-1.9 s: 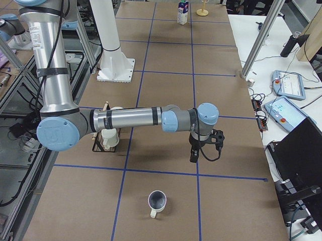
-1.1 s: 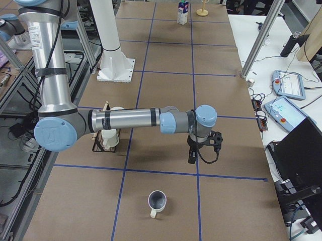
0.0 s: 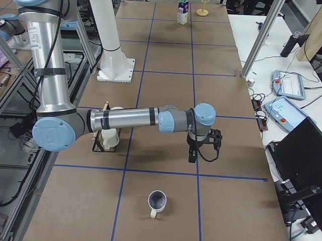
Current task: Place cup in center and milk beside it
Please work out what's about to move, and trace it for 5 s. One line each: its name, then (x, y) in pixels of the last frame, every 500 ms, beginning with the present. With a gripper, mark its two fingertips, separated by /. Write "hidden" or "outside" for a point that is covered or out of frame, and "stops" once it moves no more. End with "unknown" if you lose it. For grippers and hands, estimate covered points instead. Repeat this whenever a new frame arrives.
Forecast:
white mug with gray interior: (157, 203) (157, 203) (157, 203) (157, 203) (157, 203) hidden hidden hidden hidden (179, 180) (204, 144)
robot's right gripper: (191, 144)/(190, 160) (190, 148)/(189, 164) (187, 156)/(188, 174) (170, 180)/(170, 200) (162, 198)/(161, 220) (160, 204)/(160, 225) (159, 203)/(158, 224) (158, 203)/(157, 220) (161, 207)/(161, 208) (181, 192)/(181, 192) (214, 138)/(214, 139)

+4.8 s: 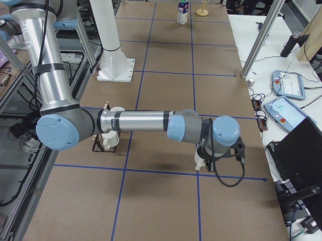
white mug with gray interior: (203, 157) (205, 123) (207, 88) (204, 71) (198, 71) (197, 71) (195, 72) stops
robot's left gripper: outside outside outside outside outside outside outside outside outside outside outside/(181, 1)
robot's right gripper: (203, 165)/(203, 166) (217, 100)/(217, 101) (206, 72)/(206, 72) (202, 71)/(202, 71) (197, 71)/(197, 71) (194, 71)/(194, 71) (194, 66)/(192, 71) (200, 59)/(196, 69) (202, 71)/(200, 81) (201, 83)/(201, 95) (200, 86)/(201, 98)

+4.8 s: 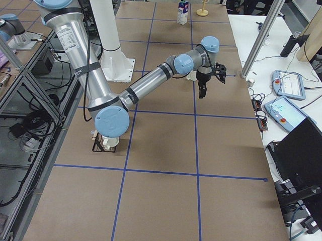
blue and white milk carton: (183, 13) (183, 13) (183, 13) (183, 13) (185, 11) (188, 10) (191, 16) (192, 30) (193, 42) (192, 49) (190, 56)
robot's left gripper: outside outside/(181, 2) (187, 0)/(183, 4) (187, 1)/(182, 5) (185, 3)/(182, 5) (186, 1)/(183, 4) (195, 0)/(193, 2) (195, 17)/(196, 19) (194, 32)/(195, 35) (192, 42)/(193, 45) (192, 46)/(192, 49)

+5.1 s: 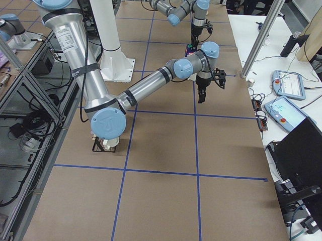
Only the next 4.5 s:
robot's left gripper: (192, 47)/(192, 50) (191, 48)/(192, 52) (191, 46)/(193, 52) (196, 32)/(199, 38) (194, 6)/(195, 11) outside outside/(181, 1) outside stops
robot's right gripper: (199, 90)/(200, 103) (199, 90)/(200, 103) (199, 90)/(200, 103) (199, 94)/(201, 106) (199, 106)/(199, 120) (195, 121)/(194, 135) (192, 143)/(190, 159) (188, 149)/(185, 166) (186, 150)/(182, 167) (184, 151)/(180, 169)

